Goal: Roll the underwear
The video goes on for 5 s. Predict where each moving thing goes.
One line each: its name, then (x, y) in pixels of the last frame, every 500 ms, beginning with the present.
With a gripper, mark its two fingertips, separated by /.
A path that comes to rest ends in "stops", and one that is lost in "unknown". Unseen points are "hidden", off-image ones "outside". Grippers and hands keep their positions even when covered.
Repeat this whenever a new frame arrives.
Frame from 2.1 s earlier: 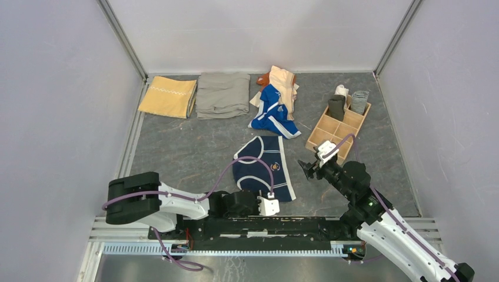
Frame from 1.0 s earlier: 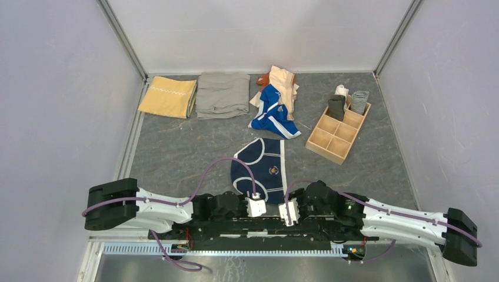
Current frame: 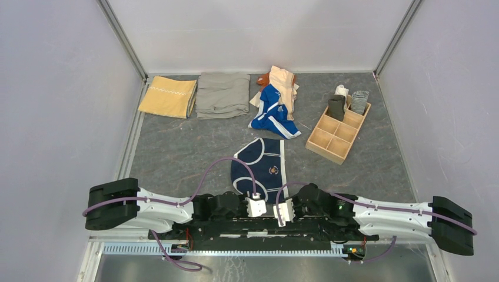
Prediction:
robot's left gripper: (258, 202)/(258, 202) (258, 200)/(258, 200) (258, 205)/(258, 205) (254, 187)/(254, 187) (250, 167)/(250, 167) (255, 155)/(255, 155) (257, 152)/(257, 152) (256, 152)/(256, 152) (257, 151)/(257, 151) (259, 150)/(259, 150) (255, 149)/(262, 155)
robot's right gripper: (285, 202)/(285, 200) (285, 202)/(285, 202) (280, 209)/(280, 209) (279, 203)/(279, 203) (280, 179)/(280, 179) (285, 162)/(285, 162) (287, 163)/(287, 163) (287, 159)/(287, 159) (289, 158)/(289, 158) (286, 146)/(289, 143) (285, 150)/(291, 147)

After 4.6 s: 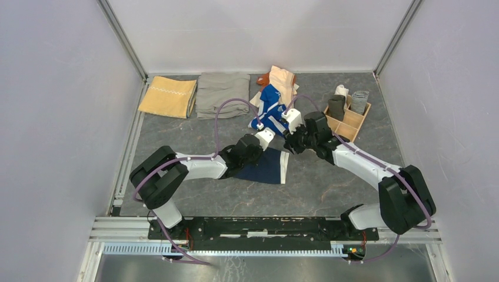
robot's left gripper: (259, 151)/(259, 152) (254, 146)/(262, 153) (248, 145)/(258, 152) (241, 153)/(251, 159) (240, 153)/(251, 159) (240, 154)/(251, 160) (240, 154)/(250, 160) (243, 152)/(248, 155) (244, 158)/(248, 160) (246, 159)/(250, 160) (246, 158)/(253, 161)
robot's right gripper: (285, 145)/(288, 142) (284, 151)/(290, 148) (281, 149)/(286, 147) (282, 152)/(286, 150) (283, 152)/(283, 152) (286, 149)/(286, 149) (289, 152)/(289, 152) (290, 155)/(290, 155) (290, 154)/(290, 154) (294, 157)/(294, 157) (296, 161)/(296, 161)

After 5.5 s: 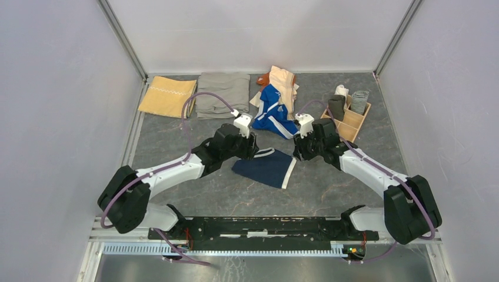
robot's left gripper: (249, 145)/(259, 149) (247, 178)/(247, 178) (244, 169)/(244, 169) (251, 145)/(251, 145) (251, 154)/(253, 155) (265, 181)/(273, 186) (249, 170)/(270, 178) (268, 185)/(284, 195) (268, 191)/(279, 199) (270, 192)/(277, 198) (269, 192)/(274, 196)
robot's right gripper: (294, 153)/(298, 151) (293, 147)/(293, 147) (291, 155)/(291, 155) (281, 187)/(281, 187) (294, 175)/(297, 174) (292, 165)/(298, 164) (301, 157)/(316, 155) (292, 162)/(304, 160) stops

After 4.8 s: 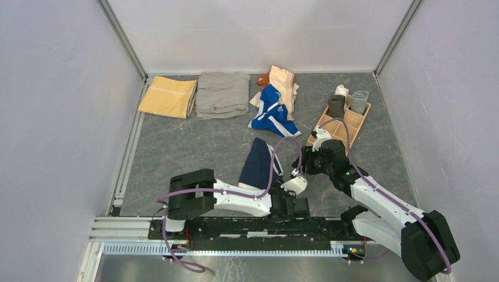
navy underwear with white trim: (261, 167) (260, 166) (257, 165) (261, 169) (262, 170) (262, 170) (262, 170) (263, 170) (271, 174) (280, 177) (278, 176)
robot's left gripper: (269, 191)/(275, 197) (269, 191)/(272, 194) (262, 192)/(262, 192) (272, 197)/(272, 197) (275, 198)/(275, 198) (275, 198)/(275, 198) (275, 198)/(275, 198) (275, 198)/(275, 198) (285, 206)/(285, 206) (291, 206)/(291, 206) (282, 204)/(282, 204)
robot's right gripper: (293, 164)/(303, 163) (293, 165)/(303, 164) (288, 174)/(297, 174) (279, 177)/(289, 179) (276, 179)/(284, 179) (278, 175)/(287, 175) (279, 176)/(284, 176) (282, 177)/(282, 177) (292, 178)/(292, 178) (299, 177)/(299, 177) (291, 174)/(291, 174)

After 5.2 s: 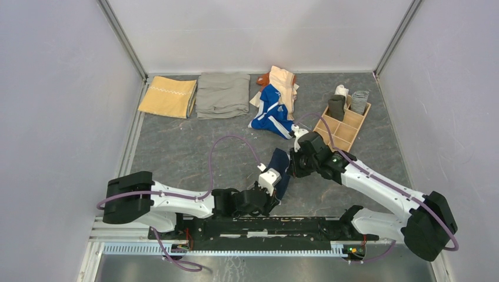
navy underwear with white trim: (278, 175) (271, 173) (269, 171) stops
robot's left gripper: (279, 202)/(279, 202) (268, 197)/(268, 197) (262, 189)/(262, 189) (258, 186)/(258, 186) (258, 187)/(258, 187) (258, 188)/(258, 188) (256, 189)/(256, 189) (253, 185)/(257, 187) (252, 183)/(255, 184) stops
robot's right gripper: (288, 171)/(288, 171) (279, 168)/(279, 168) (273, 162)/(273, 162) (269, 160)/(269, 160) (267, 161)/(267, 161) (261, 161)/(265, 160) (259, 153)/(266, 149) (266, 159)/(273, 156) (270, 161)/(273, 159) (261, 183)/(261, 183) (269, 189)/(269, 189)

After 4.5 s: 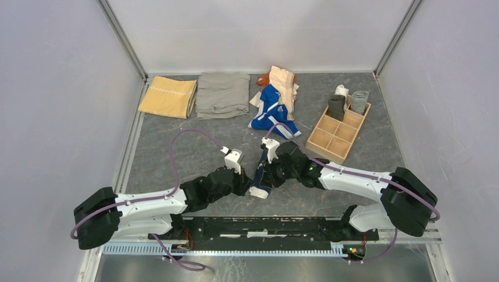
robot's left gripper: (253, 181)/(253, 181) (253, 182)/(253, 182) (261, 183)/(261, 183) (269, 187)/(269, 187) (264, 194)/(264, 194) (266, 194)/(266, 194) (266, 194)/(266, 194) (265, 194)/(265, 194) (272, 186)/(272, 186) (272, 200)/(272, 200) (274, 199)/(274, 199)
robot's right gripper: (261, 183)/(261, 183) (269, 189)/(269, 189) (269, 189)/(270, 188) (274, 173)/(274, 172) (269, 173)/(269, 173) (265, 165)/(265, 165) (266, 158)/(268, 156) (275, 157)/(275, 157) (277, 161)/(277, 160) (278, 160)/(278, 160) (275, 152)/(278, 150)

